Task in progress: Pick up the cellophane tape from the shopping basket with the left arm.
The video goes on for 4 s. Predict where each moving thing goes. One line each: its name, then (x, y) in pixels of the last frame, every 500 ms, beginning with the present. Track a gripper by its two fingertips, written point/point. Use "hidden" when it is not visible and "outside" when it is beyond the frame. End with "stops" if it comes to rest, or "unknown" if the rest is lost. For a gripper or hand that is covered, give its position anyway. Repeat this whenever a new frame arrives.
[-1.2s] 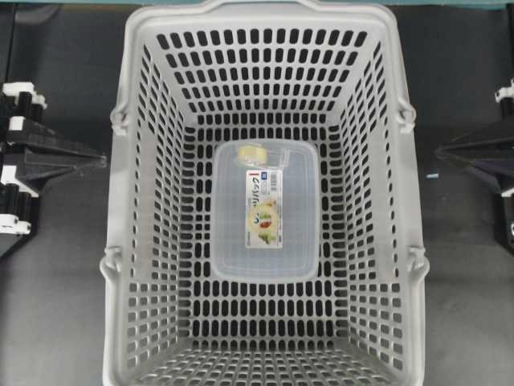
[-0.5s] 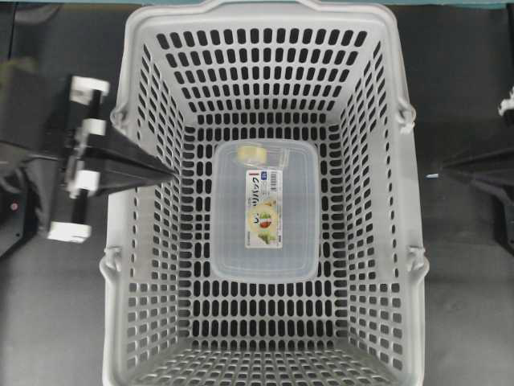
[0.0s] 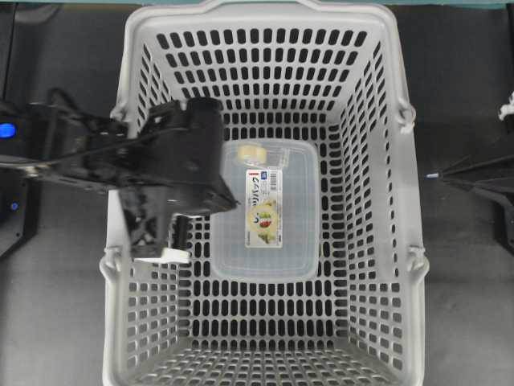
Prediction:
yellowish cellophane tape roll: (263, 219) (263, 219) (263, 219) (263, 219) (262, 216) (261, 209) (260, 193) (263, 193) (264, 193)
robot's left gripper: (234, 199)/(233, 205) (255, 194)/(252, 220) (268, 176)/(263, 237) (272, 194)/(267, 250) (268, 199)/(263, 248) (271, 197)/(267, 233) (263, 174)/(259, 216) (266, 173)/(262, 215) (267, 173)/(263, 215)
robot's right gripper: (459, 183)/(457, 171) (460, 183)/(458, 171) (461, 182)/(459, 170) (463, 181)/(461, 168) (463, 181)/(461, 168) (479, 176)/(476, 163) (484, 176)/(482, 163) stops

